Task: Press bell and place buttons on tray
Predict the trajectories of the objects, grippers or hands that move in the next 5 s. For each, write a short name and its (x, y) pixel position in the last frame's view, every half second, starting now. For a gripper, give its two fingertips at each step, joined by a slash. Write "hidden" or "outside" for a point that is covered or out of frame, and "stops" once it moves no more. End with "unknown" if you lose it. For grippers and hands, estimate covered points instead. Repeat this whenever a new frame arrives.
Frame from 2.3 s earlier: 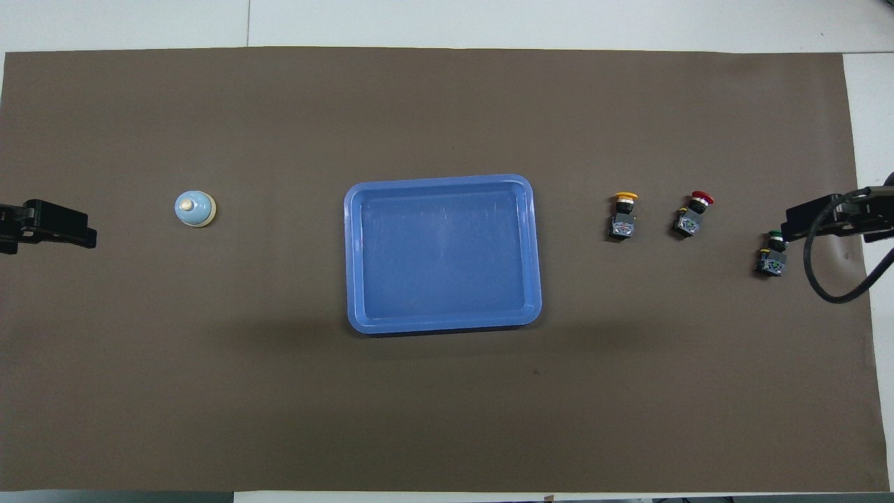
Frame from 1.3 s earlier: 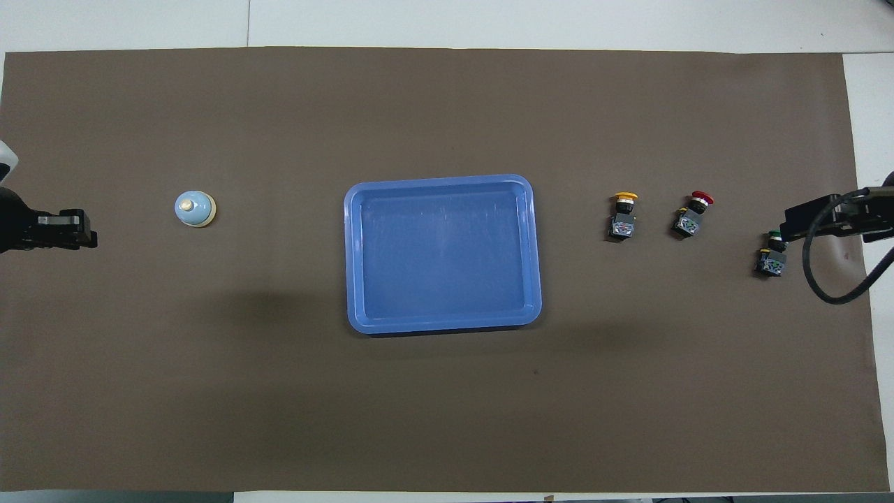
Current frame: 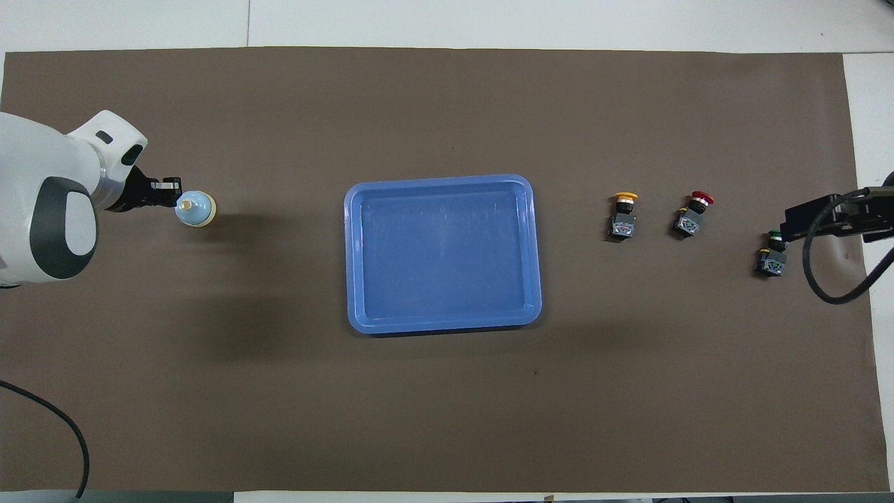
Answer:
robot's left gripper: (165, 198)/(165, 198) (176, 197)/(175, 197) (177, 199)/(177, 200) (99, 200)/(91, 202) (60, 234)/outside (67, 247)/outside (80, 247)/(2, 258) stops
robot's right gripper: (865, 232)/(788, 232) (865, 232)/(788, 232) (865, 232)/(788, 232) (865, 232)/(788, 232) (865, 233)/(788, 233) (841, 232)/(765, 232) (738, 235)/(674, 230) (674, 228)/(621, 221) (655, 228)/(607, 221) (644, 227)/(605, 221) (632, 220)/(612, 217)

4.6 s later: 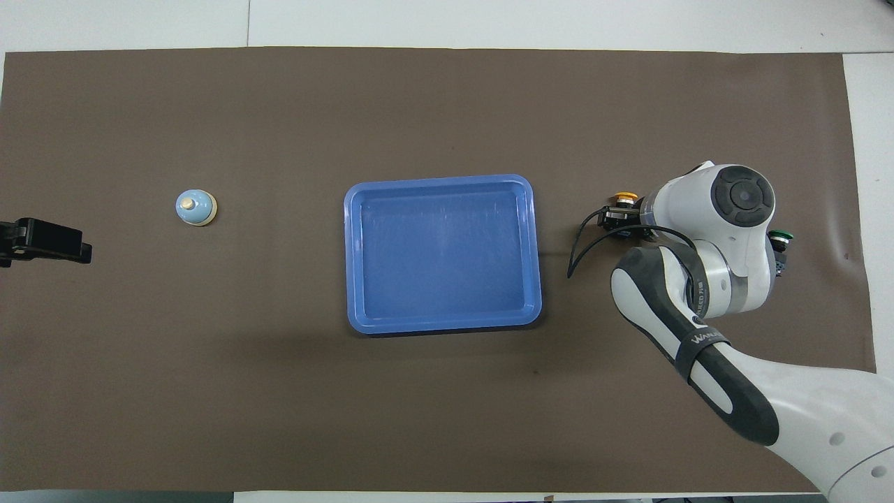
yellow-capped push button: (623, 215) (610, 211) (541, 211) hidden hidden hidden (490, 243) stops
robot's right gripper: (640, 226)/(607, 222) (633, 218)/(612, 215) (558, 218)/(535, 215) (490, 251)/(468, 248) (494, 254)/(473, 252) (522, 252)/(484, 246) (636, 226)/(583, 210) (712, 231)/(662, 212) (715, 239)/(669, 219) (707, 232)/(665, 214) (694, 224)/(675, 215)

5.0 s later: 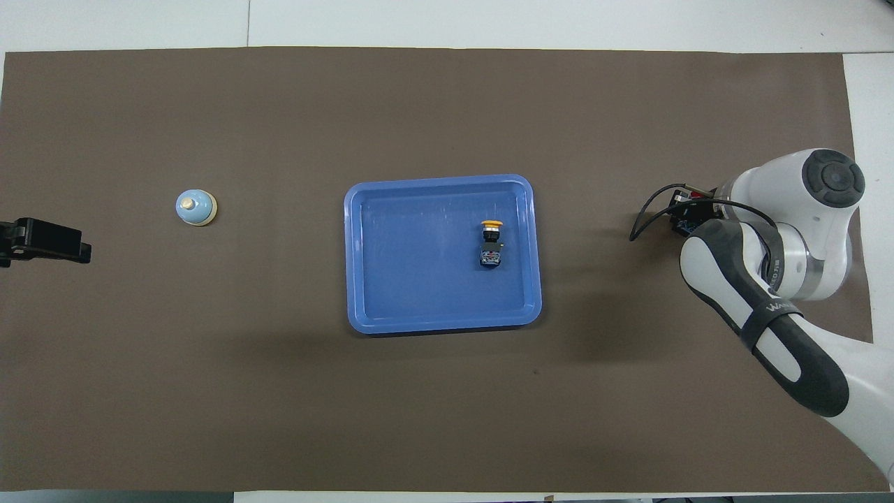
red-capped push button: (690, 211) (651, 187) hidden hidden hidden hidden (446, 257) stops
robot's right gripper: (694, 224)/(675, 216) (664, 203)/(641, 196) (519, 235)/(494, 231) (451, 261)/(428, 260) (456, 260)/(434, 261) (459, 263)/(432, 265) (479, 254)/(427, 257) (612, 216)/(553, 204) (747, 224)/(689, 209) (802, 247)/(749, 231) (810, 263)/(761, 246)

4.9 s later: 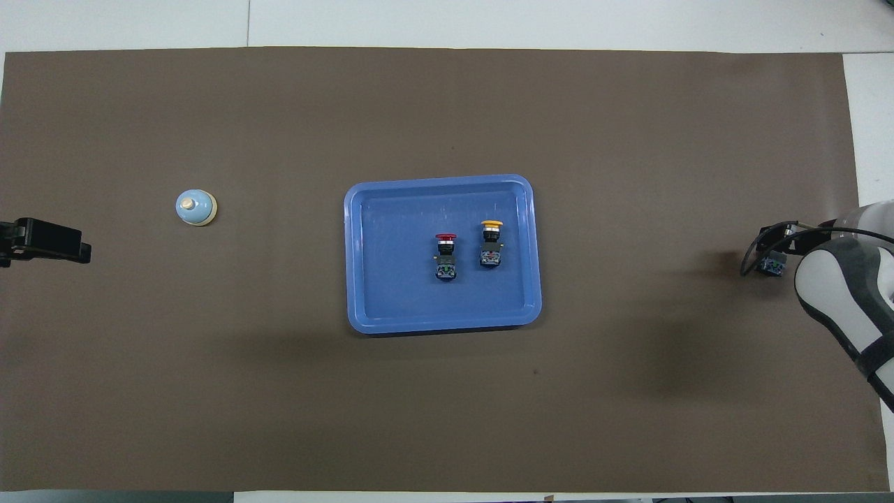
green-capped push button: (774, 253) (774, 253) (772, 250) (742, 233) (639, 216) hidden hidden hidden hidden (401, 272) (401, 272)
robot's right gripper: (812, 261)/(762, 245) (799, 266)/(752, 251) (779, 265)/(758, 259) (763, 249)/(740, 245) (647, 231)/(623, 227) (504, 261)/(479, 259) (409, 277)/(387, 276) (406, 288)/(385, 289) (413, 281)/(391, 283) (438, 274)/(387, 274) (539, 223)/(482, 211)

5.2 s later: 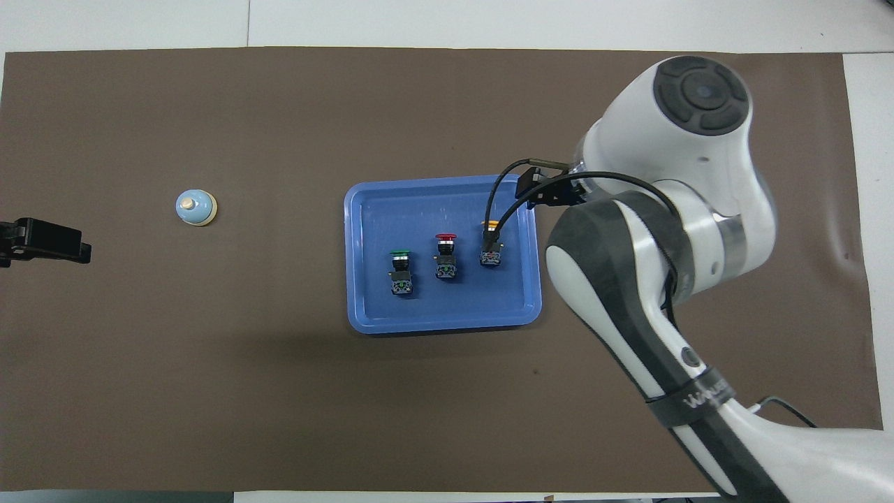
robot's left gripper: (77, 253)/outside (77, 253)/outside (77, 253)/outside (77, 253)/outside (77, 253)/outside (77, 253)/outside (78, 245)/(5, 249) (85, 217)/(78, 218) (151, 193)/(150, 193) (162, 192)/(162, 192) (169, 196)/(168, 196)
robot's right gripper: (586, 215)/(527, 203) (734, 201)/(672, 196) (852, 237)/(780, 234) outside/(820, 253) stops

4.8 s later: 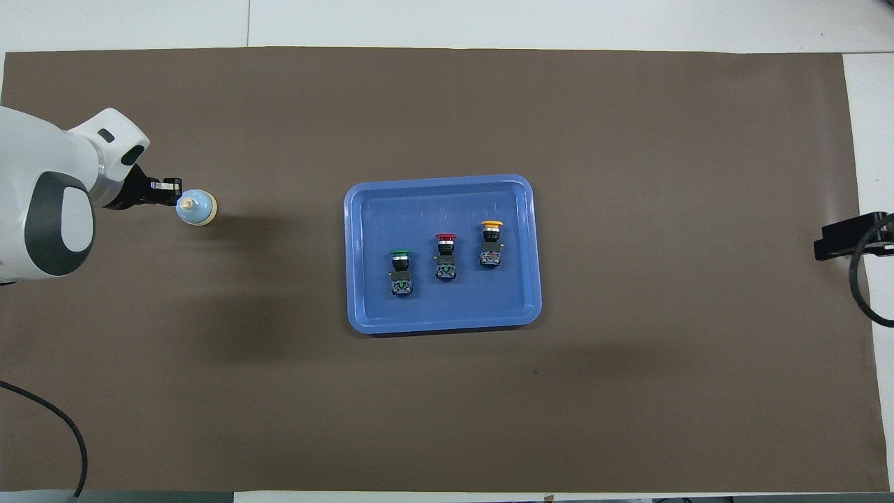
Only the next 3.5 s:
robot's left gripper: (167, 196)/(167, 196) (175, 195)/(175, 195) (180, 194)/(179, 194) (133, 197)/(132, 197) (62, 223)/(17, 228) (52, 243)/outside (77, 230)/outside (84, 247)/(7, 253)

